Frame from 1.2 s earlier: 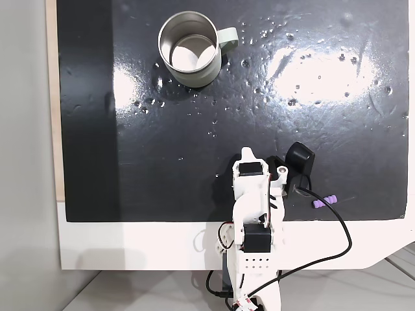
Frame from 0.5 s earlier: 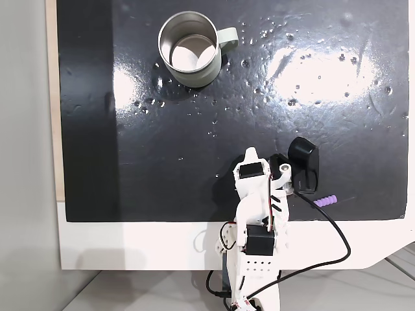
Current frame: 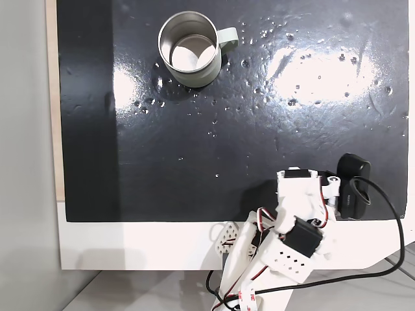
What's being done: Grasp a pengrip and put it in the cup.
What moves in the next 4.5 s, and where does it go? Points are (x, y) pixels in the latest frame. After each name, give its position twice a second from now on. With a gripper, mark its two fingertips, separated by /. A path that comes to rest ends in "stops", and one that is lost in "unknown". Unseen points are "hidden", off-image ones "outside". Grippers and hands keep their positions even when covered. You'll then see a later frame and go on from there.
purple pen grip: hidden hidden hidden (324, 201) (323, 201) (302, 171) (269, 121) (234, 81) (195, 55) (172, 40)
gripper: (298, 174)/(298, 174) (335, 186)/(335, 185) (340, 203)/(339, 187) (333, 210)/(330, 195) (336, 210)/(336, 209) (331, 178)/(331, 177) (294, 122)/(294, 121) (228, 65)/(228, 64) (195, 36)/(195, 35) (178, 39)/(177, 24)

